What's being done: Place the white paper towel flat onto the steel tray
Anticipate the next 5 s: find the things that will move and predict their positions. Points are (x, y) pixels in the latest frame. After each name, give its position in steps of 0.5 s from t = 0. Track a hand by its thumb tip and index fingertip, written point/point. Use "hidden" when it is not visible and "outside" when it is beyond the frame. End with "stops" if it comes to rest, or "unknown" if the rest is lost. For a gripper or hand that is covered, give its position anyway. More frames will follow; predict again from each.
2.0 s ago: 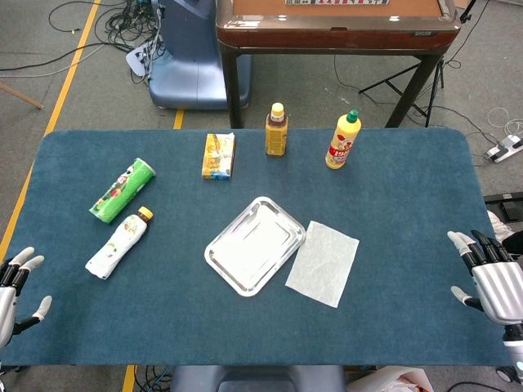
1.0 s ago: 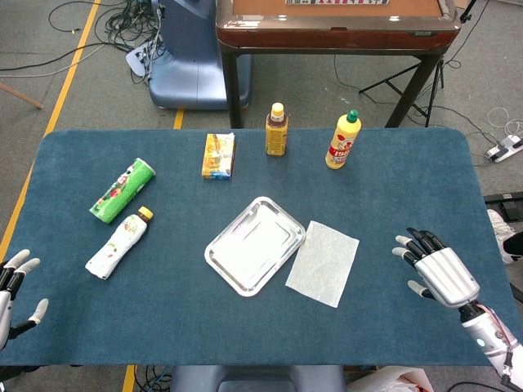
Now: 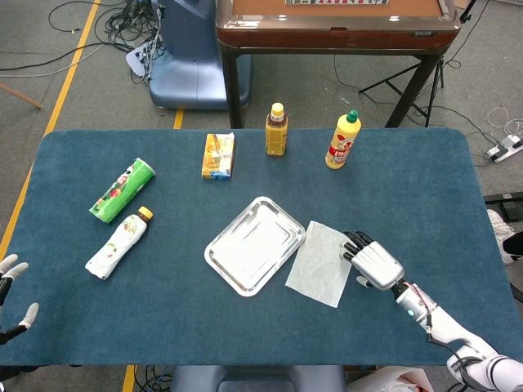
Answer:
white paper towel: (323, 264) (323, 264) (322, 263) (316, 258) (311, 251) (303, 238) (277, 230) (269, 238) (262, 242) (256, 243) (254, 244)
left robot hand: (36, 305)/(27, 265) (34, 305)/(25, 265) (32, 306)/(22, 266) (31, 306)/(21, 267) (29, 307)/(19, 267) (28, 307)/(18, 267) (25, 309)/(15, 269) (26, 309)/(16, 269) (25, 309)/(15, 269) (19, 311)/(9, 272) (18, 312)/(7, 273)
right robot hand: (358, 278)/(341, 256) (349, 277)/(332, 255) (347, 277)/(329, 256) (340, 272)/(325, 254) (328, 261)/(319, 249) (316, 241)/(309, 230) (287, 231)/(278, 220) (277, 249)/(266, 238) (271, 253)/(259, 241) (268, 254)/(253, 238) (282, 254)/(264, 235)

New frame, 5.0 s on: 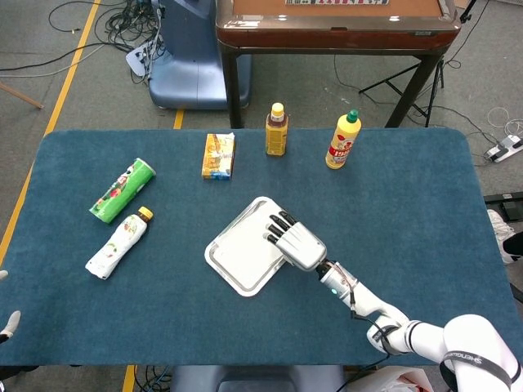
right robot hand: (282, 255)/(264, 235) (284, 248)/(262, 225) (276, 253)/(254, 231) (269, 255)/(248, 232) (264, 253)/(245, 230) (259, 257)/(241, 235) (255, 262)/(235, 241) (262, 262)/(241, 241) (292, 259)/(272, 238) (301, 258)/(284, 237) (305, 252)/(288, 230)

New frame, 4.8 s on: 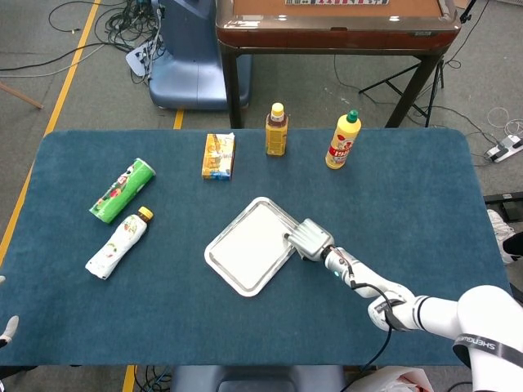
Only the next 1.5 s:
left robot hand: (16, 317)/(4, 278) (15, 315)/(3, 276) (18, 309)/(6, 270) (29, 301)/(19, 262)
right robot hand: (301, 256)/(284, 236) (314, 242)/(296, 217) (361, 235)/(342, 200) (421, 250)/(409, 205)

